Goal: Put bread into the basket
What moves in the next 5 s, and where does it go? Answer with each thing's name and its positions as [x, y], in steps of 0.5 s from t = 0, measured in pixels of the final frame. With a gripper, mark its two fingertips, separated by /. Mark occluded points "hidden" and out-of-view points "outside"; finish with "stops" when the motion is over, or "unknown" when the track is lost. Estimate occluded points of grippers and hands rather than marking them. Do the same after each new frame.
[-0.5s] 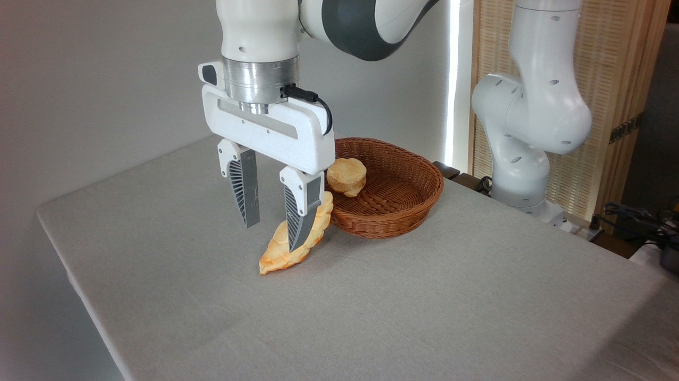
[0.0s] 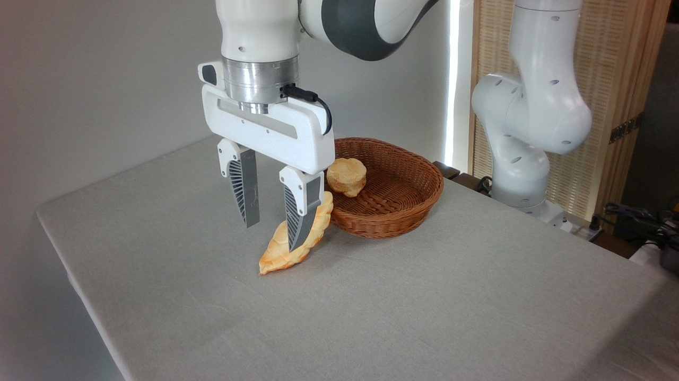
long braided bread: [298, 235] [298, 235] [298, 235] [298, 235] [298, 235] [298, 235] [297, 236] [296, 236] [282, 224] [319, 177] [361, 159]
robot gripper: [253, 225]/[296, 249] [253, 225]/[296, 249] [253, 225]/[297, 249] [255, 224]/[294, 247] [259, 222]/[292, 245] [286, 218]/[313, 237] [291, 226]/[317, 246] [302, 235]/[312, 241] [286, 221]/[296, 228] [323, 174]/[332, 179] [365, 156]/[374, 160]

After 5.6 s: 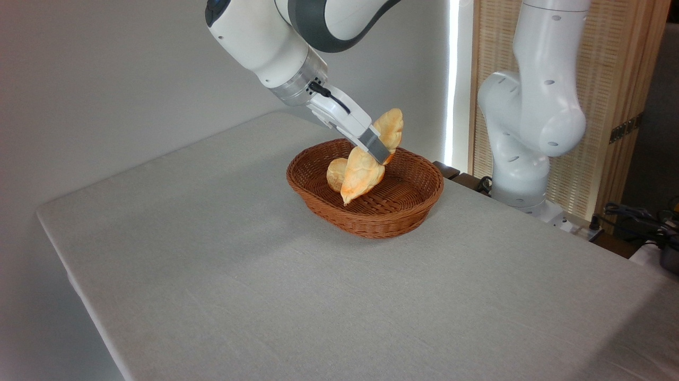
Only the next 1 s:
long braided bread: [372, 157] [380, 197] [379, 197]
robot gripper: [377, 156]/[386, 160] [364, 146]/[388, 162] [297, 170]/[327, 192]

